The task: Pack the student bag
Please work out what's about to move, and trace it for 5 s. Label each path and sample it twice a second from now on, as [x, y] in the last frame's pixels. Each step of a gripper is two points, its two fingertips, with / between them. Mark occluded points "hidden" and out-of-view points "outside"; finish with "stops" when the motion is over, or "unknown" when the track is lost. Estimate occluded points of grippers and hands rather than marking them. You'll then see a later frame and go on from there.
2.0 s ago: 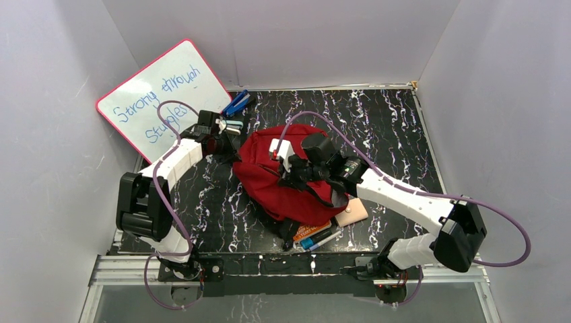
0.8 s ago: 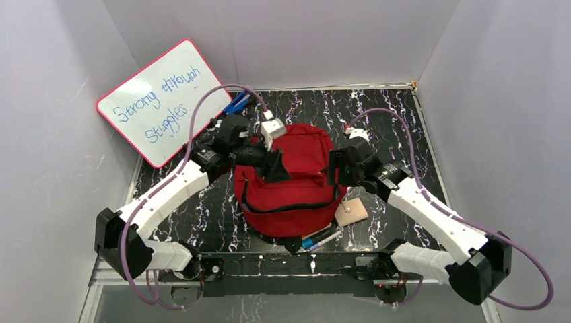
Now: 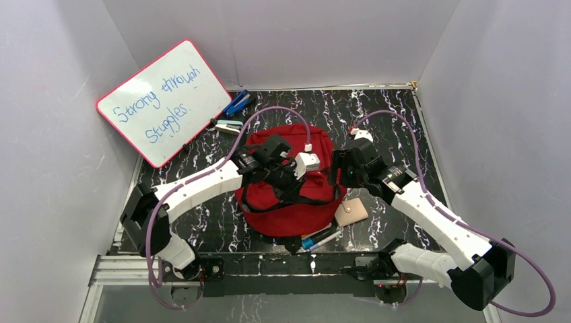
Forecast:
red backpack: [288, 181] [288, 181] [287, 180] [289, 168] [289, 154] [289, 140] [275, 144] [272, 148] stops
left gripper: [289, 202]/[294, 201] [286, 173]/[291, 172] [276, 150]/[281, 149] [271, 121]/[276, 119] [260, 112]/[266, 110] [247, 109]/[254, 107] [249, 120]/[254, 118] [234, 126]/[240, 125] [238, 135]/[246, 133] [259, 119]/[273, 116] [311, 179]/[324, 177]
right gripper: [332, 171]/[333, 185] [332, 173]/[332, 186] [328, 190]/[336, 199] [335, 179]/[340, 186] [335, 148]/[339, 153] [333, 113]/[337, 116] [302, 100]/[307, 103] [332, 127]/[345, 134] [346, 168]/[357, 175] [349, 186]/[360, 194] [362, 181]/[372, 189]

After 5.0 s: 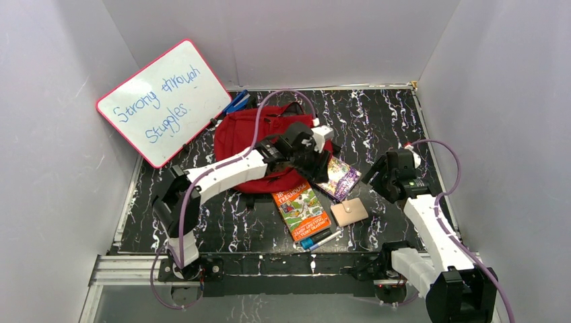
red backpack: [272, 148] [270, 148] [264, 144] [258, 140] stops
purple book: [329, 173] [329, 173] [329, 173] [329, 173] [329, 173] [333, 176] [336, 173] [338, 167] [337, 160] [334, 161] [332, 162]
left gripper: [314, 182]/[327, 180] [322, 187]/[333, 187] [311, 176]/[321, 176] [300, 164]/[310, 164] [301, 165]/[310, 165] [304, 168]/[314, 168] [304, 169]/[314, 169] [306, 180]/[317, 176] [314, 188]/[322, 177] [324, 179]/[324, 166] [328, 178]/[324, 166]
right gripper: [362, 180]/[373, 189] [357, 186]/[368, 194] [354, 184]/[367, 194] [352, 183]/[365, 194] [346, 187]/[361, 200] [350, 184]/[359, 194] [354, 181]/[358, 187] [353, 172]/[358, 178] [353, 165]/[357, 170] stops

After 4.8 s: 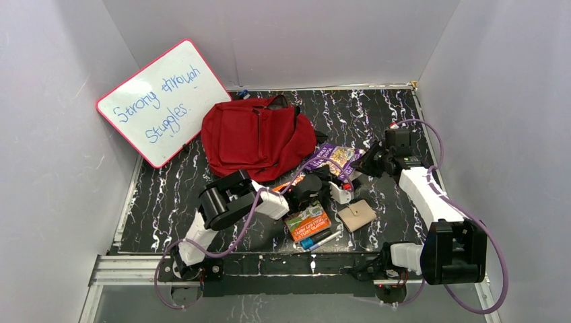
red backpack: [258, 140] [258, 140] [258, 140] [258, 140] [258, 140] [258, 140] [258, 140] [258, 140] [258, 140] [261, 140] [273, 142]
purple book: [333, 162] [331, 162] [332, 160] [332, 160] [332, 160] [343, 157] [350, 155] [350, 157] [350, 159] [352, 160] [346, 139]
left gripper: [328, 178]/[325, 166] [327, 178]/[324, 165] [326, 176]/[322, 163] [326, 176]/[322, 163] [326, 176]/[322, 164] [332, 179]/[318, 155] [309, 151]/[308, 138] [292, 130]/[305, 130] [293, 127]/[303, 127] [290, 125]/[295, 124] [273, 115]/[278, 114]
right gripper: [351, 165]/[356, 170] [354, 161]/[370, 173] [347, 170]/[355, 190] [347, 162]/[351, 177] [345, 162]/[350, 173] [351, 160]/[357, 169] [358, 159]/[363, 166] [359, 162]/[364, 169] [359, 165]/[364, 171] [361, 165]/[366, 171] [359, 146]/[364, 154]

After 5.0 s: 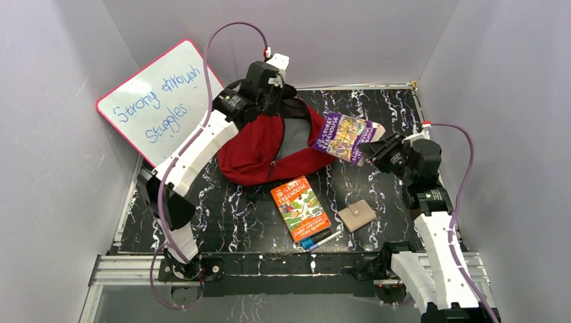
purple book: [346, 138] [333, 133] [318, 139] [298, 135] [279, 131] [271, 134] [273, 138] [274, 141] hidden hidden hidden
left gripper: [272, 114]/[277, 113] [268, 124]/[273, 123] [269, 123]/[274, 122] [270, 119]/[276, 118] [270, 119]/[276, 118] [271, 118]/[277, 117] [272, 117]/[277, 116] [272, 118]/[279, 117] [273, 130]/[288, 131] [267, 173]/[283, 172] [276, 208]/[289, 207]
right gripper: [359, 145]/[364, 153] [348, 140]/[353, 147] [333, 142]/[338, 148] [309, 137]/[315, 142] [288, 129]/[294, 134] [289, 128]/[295, 134] [298, 123]/[308, 131] [309, 126]/[321, 135] [324, 168]/[333, 177] [320, 189]/[335, 196] [315, 205]/[330, 210]

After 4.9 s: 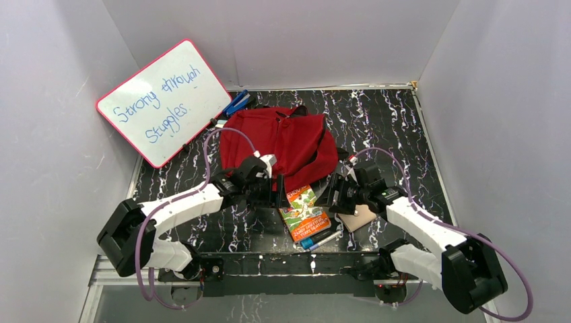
orange book: [301, 208] [301, 209] [302, 209] [303, 206] [305, 203] [311, 205] [323, 207] [329, 196] [332, 181] [329, 170] [329, 165]
left gripper: [276, 207]/[289, 207] [280, 212]/[291, 210] [285, 213]/[295, 210] [289, 207]/[299, 204] [293, 201]/[304, 198] [295, 194]/[309, 190] [291, 188]/[306, 183] [290, 181]/[309, 173] [291, 174]/[313, 162] [305, 168]/[318, 160] [313, 162]/[320, 158]
right gripper: [316, 204]/[331, 210] [313, 209]/[327, 211] [312, 210]/[325, 211] [314, 205]/[326, 207] [316, 200]/[326, 203] [324, 201]/[333, 204] [334, 200]/[342, 203] [340, 192]/[348, 196] [345, 181]/[352, 187] [343, 172]/[351, 179] [343, 171]/[350, 177]

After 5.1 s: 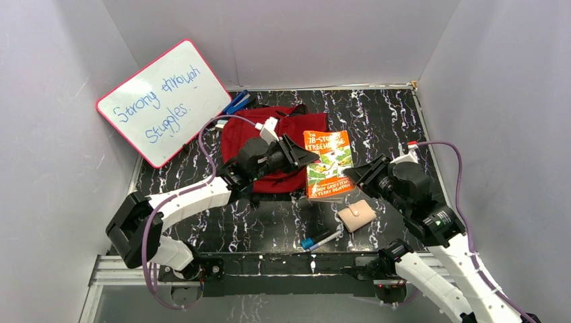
orange book: [329, 165] [319, 164] [308, 137] [301, 99] [297, 84] [293, 75] [297, 73] [308, 82] [319, 116] [321, 139] [318, 150]
left gripper: [313, 161]/[320, 157] [305, 159]/[312, 155] [293, 136]/[300, 130] [285, 104]/[291, 96] [279, 90]/[286, 82] [275, 83]/[281, 75] [269, 91]/[278, 77] [265, 111]/[276, 88] [281, 123]/[268, 107] [284, 153]/[269, 120] [277, 159]/[266, 127]
right gripper: [343, 171]/[350, 178] [353, 163]/[359, 179] [334, 156]/[345, 174] [313, 132]/[326, 149] [306, 116]/[318, 129] [303, 105]/[313, 115] [307, 102]/[315, 111] [319, 111]/[327, 118] [334, 143]/[346, 144] [344, 169]/[359, 167] [344, 178]/[359, 174]

